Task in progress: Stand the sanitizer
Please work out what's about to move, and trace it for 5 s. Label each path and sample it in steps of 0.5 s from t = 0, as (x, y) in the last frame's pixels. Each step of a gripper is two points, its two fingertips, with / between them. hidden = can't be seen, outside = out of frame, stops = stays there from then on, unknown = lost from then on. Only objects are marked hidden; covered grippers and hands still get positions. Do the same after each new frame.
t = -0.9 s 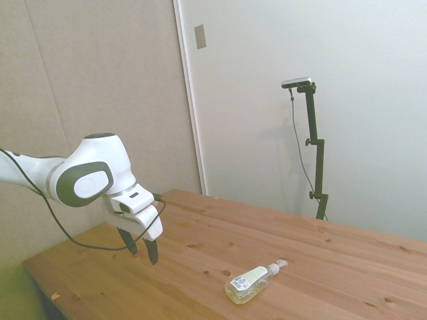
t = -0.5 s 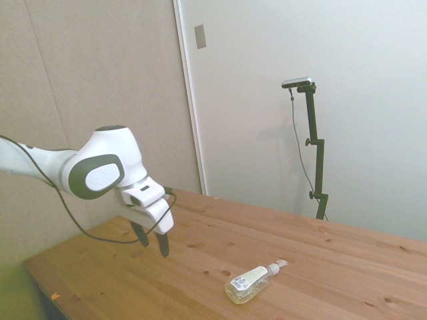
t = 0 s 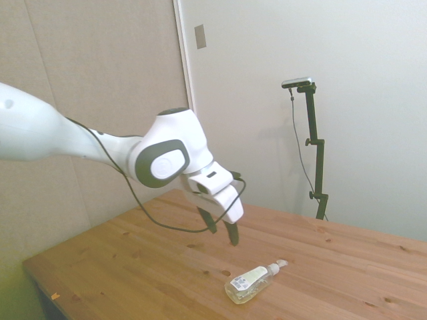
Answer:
clear sanitizer pump bottle: (252, 283) (252, 283) (252, 283) (252, 283) (253, 283) (253, 281) (252, 266) (247, 236) (247, 222) (250, 221) (253, 219)
gripper: (237, 241)/(218, 230) (273, 254)/(255, 242) (286, 268)/(267, 255) (292, 274)/(273, 260) (290, 274)/(277, 263) (286, 270)/(281, 265) (281, 254)/(281, 254) (266, 206)/(265, 206) (262, 190)/(261, 190) (258, 190)/(258, 190) (255, 193)/(254, 192)

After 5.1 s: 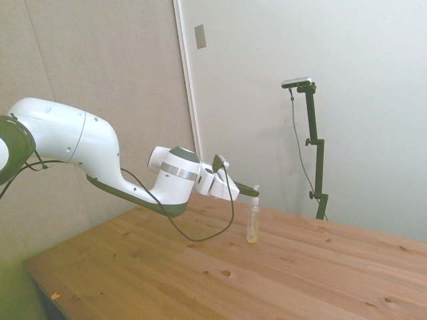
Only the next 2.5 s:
gripper: (254, 193)/(254, 193) (256, 196)/(255, 194) (256, 200)/(251, 194) (244, 211)/(236, 200) (205, 235)/(194, 225) (196, 239)/(178, 232)

